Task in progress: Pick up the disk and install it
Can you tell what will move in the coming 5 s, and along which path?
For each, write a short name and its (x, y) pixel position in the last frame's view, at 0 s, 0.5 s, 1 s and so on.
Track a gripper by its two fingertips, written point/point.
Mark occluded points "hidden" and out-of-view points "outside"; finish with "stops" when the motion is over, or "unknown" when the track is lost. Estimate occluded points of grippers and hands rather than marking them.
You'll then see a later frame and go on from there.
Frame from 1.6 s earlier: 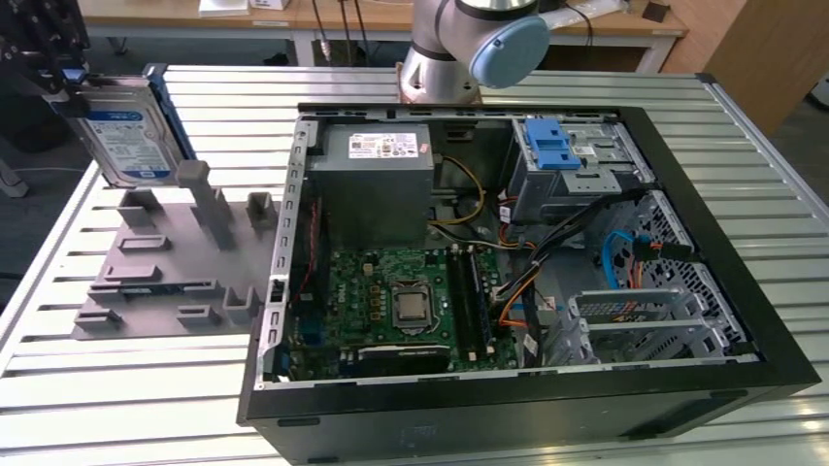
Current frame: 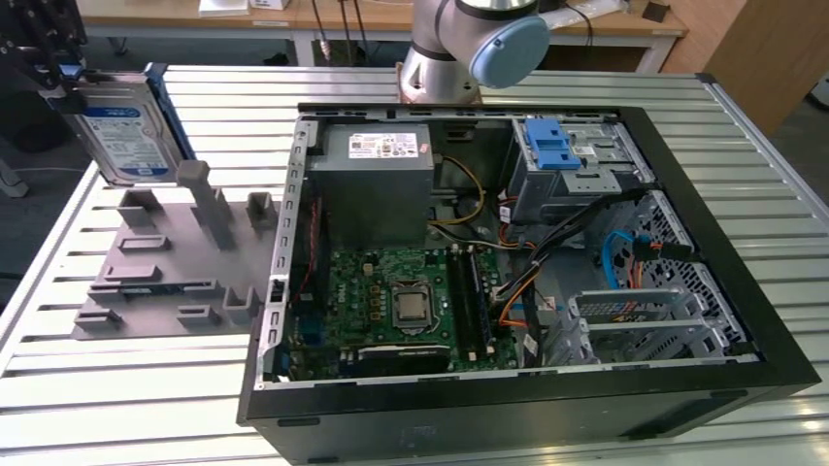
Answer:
hard disk in blue caddy: (127, 128) (123, 120) (119, 114) (118, 113) (117, 111) (115, 108) (111, 104) (108, 97) (104, 91) (100, 84) (96, 77)
gripper: (91, 100)/(81, 115) (83, 87)/(72, 102) (81, 84)/(71, 100) (80, 83)/(70, 98) (80, 81)/(69, 97) (79, 81)/(68, 96) (74, 73)/(62, 88) (69, 65)/(57, 80) (64, 57)/(52, 72) (59, 49)/(47, 65) (55, 43)/(42, 58)

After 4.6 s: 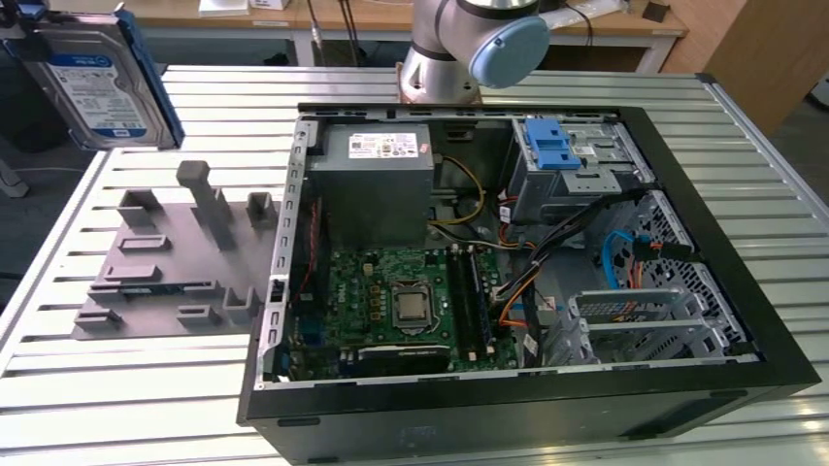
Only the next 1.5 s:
hard disk in blue caddy: (100, 83) (95, 75) (91, 68) (88, 63)
gripper: (58, 48)/(46, 63) (54, 41)/(41, 56) (48, 31)/(34, 46) (40, 19)/(26, 33)

